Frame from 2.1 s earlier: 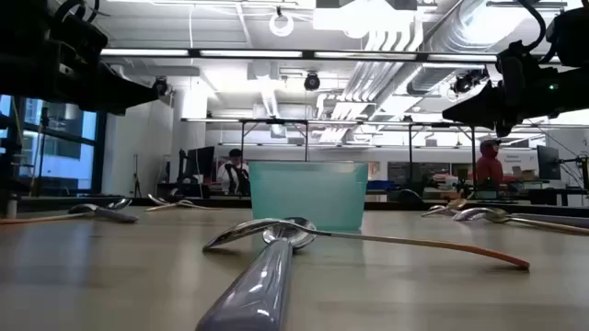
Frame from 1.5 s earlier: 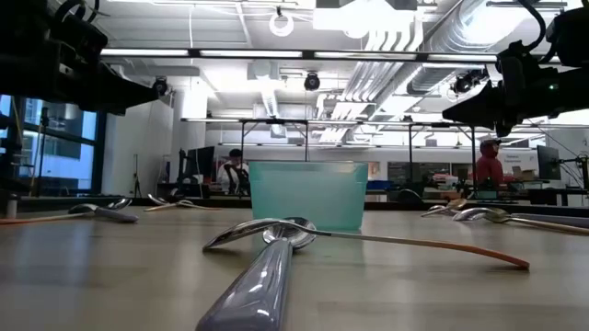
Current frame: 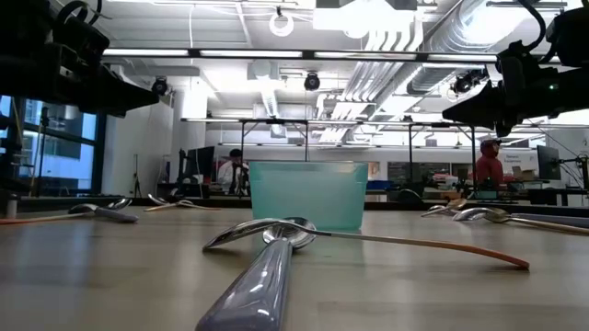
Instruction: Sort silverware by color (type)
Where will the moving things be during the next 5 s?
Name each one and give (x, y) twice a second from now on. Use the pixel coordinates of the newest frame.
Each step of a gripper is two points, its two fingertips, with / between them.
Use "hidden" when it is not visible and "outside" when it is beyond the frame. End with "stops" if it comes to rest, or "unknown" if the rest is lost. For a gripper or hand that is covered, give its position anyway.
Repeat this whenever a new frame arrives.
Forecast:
robot's left gripper: (158, 99)/(158, 99) (158, 99)/(158, 99) (158, 99)/(158, 99) (158, 99)/(158, 99) (159, 98)/(159, 98) (161, 83)/(161, 83) stops
robot's right gripper: (443, 115)/(443, 115) (443, 115)/(443, 115) (443, 115)/(443, 115) (443, 78)/(443, 78) (442, 76)/(442, 76) (435, 98)/(435, 98) (437, 127)/(437, 130) (443, 147)/(444, 150) (454, 168)/(455, 170) (517, 164)/(518, 165) (545, 200)/(546, 197)

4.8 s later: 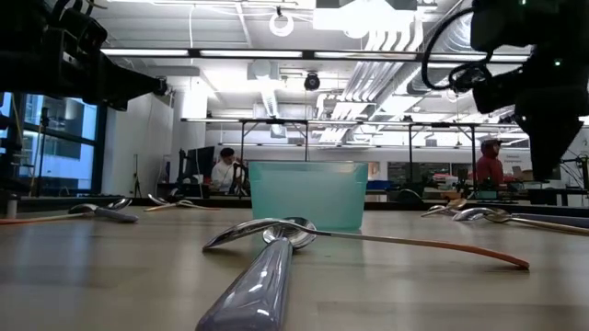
silver spoon with grey handle: (525, 219) (525, 219) (525, 219) (522, 212) (508, 189) (457, 143) (385, 103) (327, 120) (320, 161) (326, 204) (329, 222)
robot's left gripper: (160, 85)/(160, 85) (160, 89)/(160, 89) (159, 93)/(159, 93) (159, 93)/(159, 93) (159, 94)/(159, 94) stops
robot's right gripper: (540, 181)/(542, 180) (547, 221)/(548, 217) (553, 233)/(553, 229) (554, 227)/(554, 226) (534, 193)/(534, 192) (467, 139)/(467, 139) (402, 89)/(403, 90) (325, 112)/(325, 113) (319, 163)/(319, 163) (318, 176)/(323, 178) (323, 128)/(325, 131)

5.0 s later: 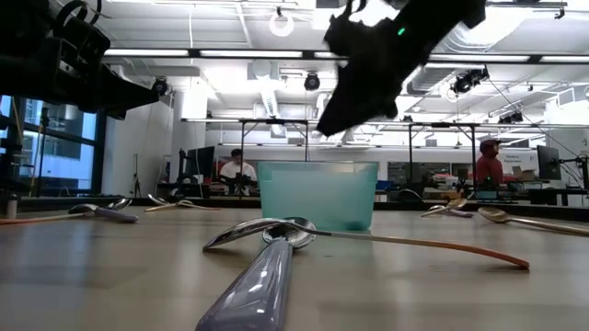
robot's left gripper: (158, 98)/(158, 98) (158, 97)/(158, 97) (159, 101)/(159, 101) (170, 116)/(170, 116) (180, 129)/(180, 129) (184, 134)/(184, 134) (168, 162)/(167, 162) (191, 162)/(191, 162) (207, 154)/(208, 153) (193, 180)/(192, 181) (204, 192)/(200, 195)
robot's right gripper: (323, 128)/(325, 131) (370, 113)/(370, 113) (389, 126)/(389, 126) (393, 148)/(393, 148) (414, 178)/(414, 178) (413, 178)/(413, 178) (413, 179)/(413, 179) (400, 157)/(400, 157) (398, 150)/(398, 150) stops

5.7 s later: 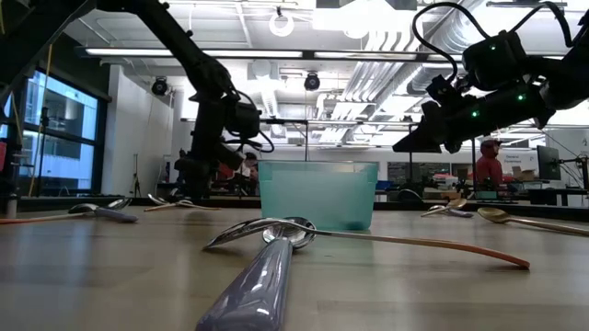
robot's left gripper: (198, 196)/(194, 199) (205, 174)/(203, 177) (232, 138)/(232, 138) (232, 126)/(232, 126) (221, 128)/(221, 128) (219, 125)/(219, 125) stops
robot's right gripper: (393, 148)/(393, 148) (393, 148)/(393, 148) (392, 148)/(392, 148) (392, 160)/(392, 160) (519, 152)/(515, 154) outside outside outside outside outside (442, 123)/(442, 123)

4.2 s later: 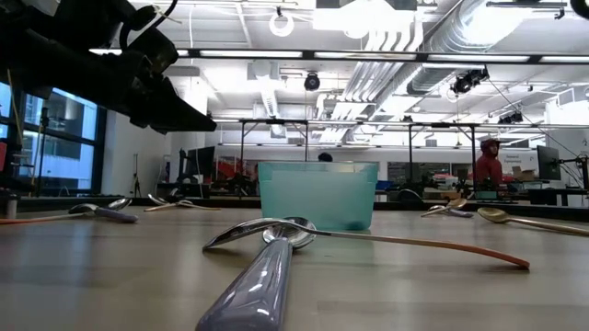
slender gold spoon: hidden hidden (407, 132) (335, 150) hidden hidden hidden hidden hidden hidden hidden
robot's left gripper: (216, 127)/(216, 127) (216, 127)/(216, 126) (217, 125)/(217, 125) (218, 123)/(218, 122) (218, 123)/(218, 123) (218, 123)/(218, 123) (218, 123)/(218, 123) (217, 123)/(217, 123) (222, 117)/(222, 117) (186, 113)/(186, 113) (40, 90)/(39, 90)
robot's right gripper: outside outside (370, 130)/(370, 130) (322, 148)/(322, 148) (313, 176)/(313, 176) (313, 186)/(313, 186) (313, 176)/(313, 175) (319, 137)/(319, 137) (333, 136)/(333, 136) (368, 116)/(368, 116) (370, 115)/(370, 115)

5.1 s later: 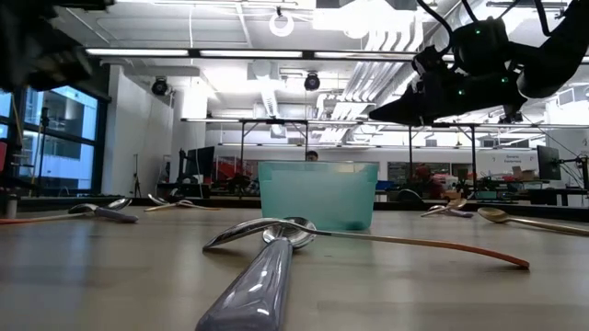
pink plastic bin: (2, 157) (2, 157) (2, 157) (11, 183) stops
robot's left gripper: outside outside outside outside outside (85, 34)/(85, 34) (201, 111)/(201, 111) (229, 149)/(229, 149) (240, 141)/(240, 141) (214, 154)/(214, 154) (221, 137)/(221, 137)

